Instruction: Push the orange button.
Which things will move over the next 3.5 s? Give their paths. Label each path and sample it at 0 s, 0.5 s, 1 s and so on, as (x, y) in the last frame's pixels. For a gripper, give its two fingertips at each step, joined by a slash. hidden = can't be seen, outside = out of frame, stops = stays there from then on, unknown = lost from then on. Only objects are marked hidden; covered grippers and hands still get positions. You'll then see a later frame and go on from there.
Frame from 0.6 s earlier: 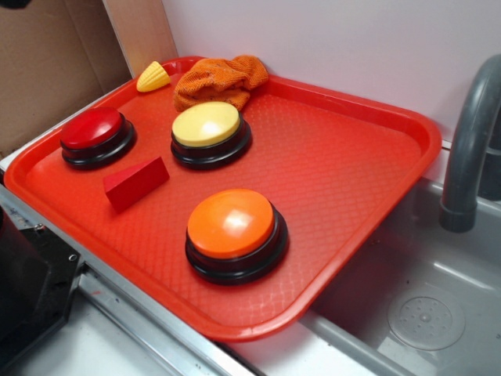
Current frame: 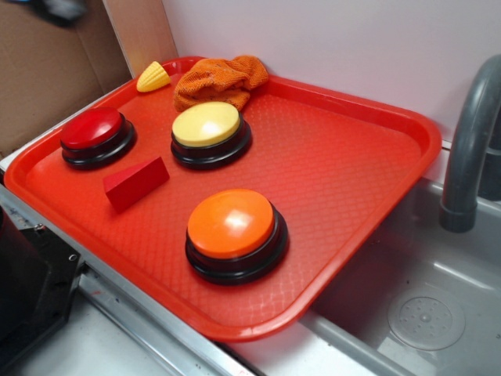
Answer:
robot's right gripper: (42, 22)/(79, 44) (209, 144)/(236, 192) (230, 209)/(251, 256) (211, 214)/(231, 262) (188, 127)/(208, 169) (165, 100)/(186, 136) (134, 78)/(154, 115) (119, 58)/(140, 90)

